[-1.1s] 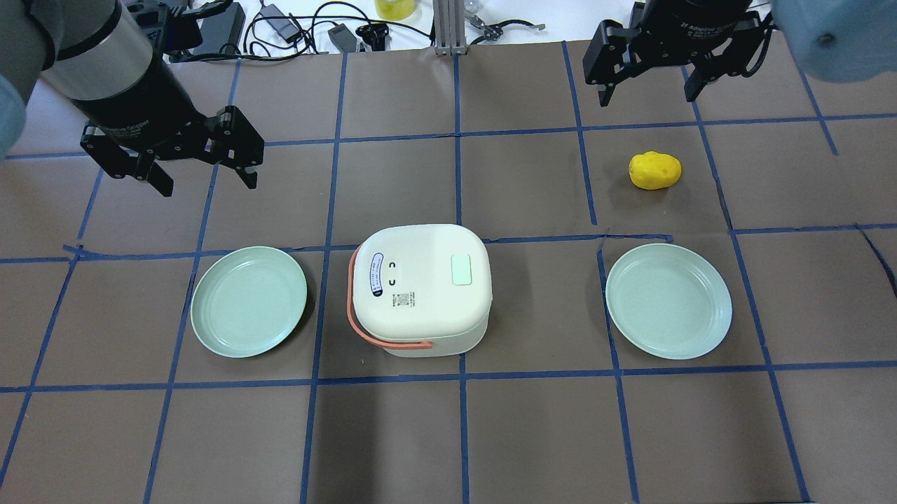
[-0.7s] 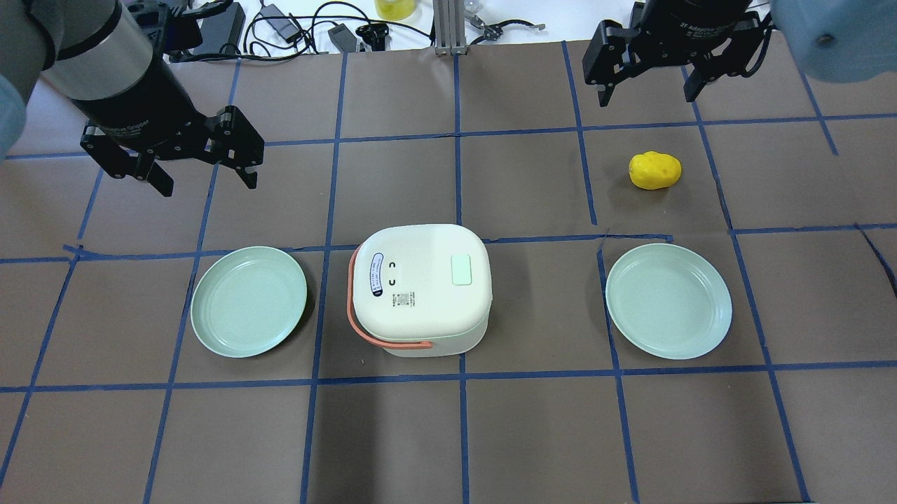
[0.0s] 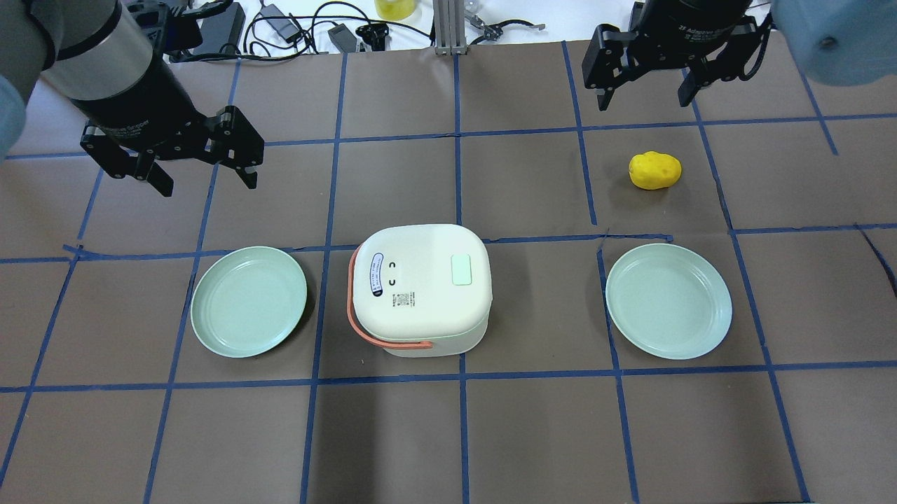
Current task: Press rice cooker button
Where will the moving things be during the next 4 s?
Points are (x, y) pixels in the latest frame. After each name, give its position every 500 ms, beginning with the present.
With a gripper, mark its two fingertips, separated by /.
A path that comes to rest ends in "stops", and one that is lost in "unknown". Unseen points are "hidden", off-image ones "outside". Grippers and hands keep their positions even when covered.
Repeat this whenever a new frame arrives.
white rice cooker lid: (422, 280) (422, 280) (422, 280) (422, 280) (422, 280) (422, 280) (408, 275) (377, 263) (347, 251)
robot's right gripper: (605, 103)/(680, 99) (615, 115)/(650, 113) (612, 131)/(612, 131) (539, 180)/(540, 180) (475, 246)/(475, 246) (469, 274)/(469, 274) (467, 253)/(468, 253) (471, 183)/(528, 182) (552, 107)/(629, 105)

